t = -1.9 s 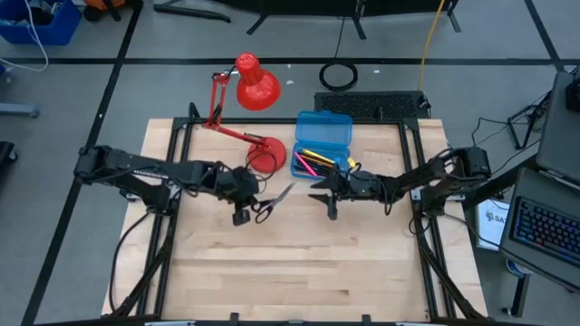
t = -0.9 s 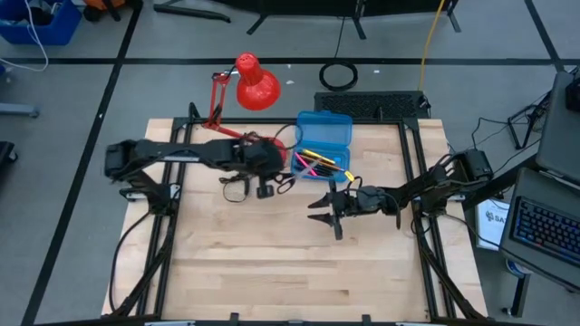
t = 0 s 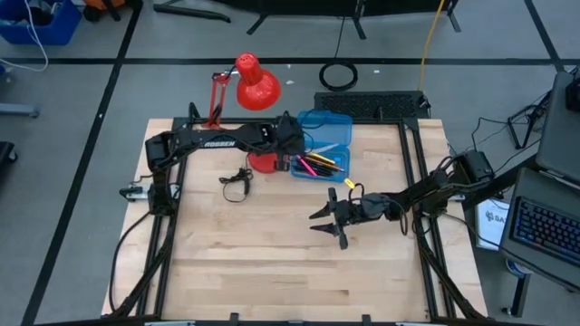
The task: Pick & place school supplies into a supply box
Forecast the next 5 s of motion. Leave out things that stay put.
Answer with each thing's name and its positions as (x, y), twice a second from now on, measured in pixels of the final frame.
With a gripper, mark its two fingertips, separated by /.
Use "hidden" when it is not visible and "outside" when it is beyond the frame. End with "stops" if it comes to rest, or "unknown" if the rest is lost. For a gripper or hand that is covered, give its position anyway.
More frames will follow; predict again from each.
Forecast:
robot's left gripper: (290, 141)/(290, 141) (295, 141)/(295, 142) (299, 141)/(299, 142) (305, 136)/(305, 141) (305, 136)/(306, 140) (301, 138)/(301, 138) (293, 175)/(293, 175) (264, 190)/(264, 191) (238, 191)/(238, 191) (224, 196)/(224, 197) (223, 198)/(222, 200)
robot's right gripper: (310, 227)/(308, 218) (310, 227)/(309, 219) (310, 227)/(309, 219) (310, 227)/(309, 219) (310, 227)/(309, 219) (310, 227)/(308, 218) (312, 227)/(312, 226) (323, 224)/(323, 224) (352, 204)/(352, 204) (368, 201)/(368, 201) (357, 195)/(357, 195)

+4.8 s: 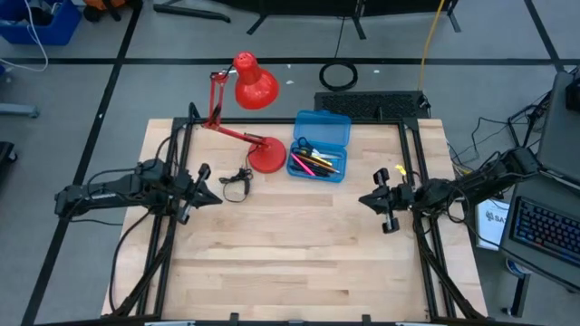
robot's left gripper: (222, 201)/(222, 201) (225, 190)/(225, 190) (226, 182)/(226, 185) stops

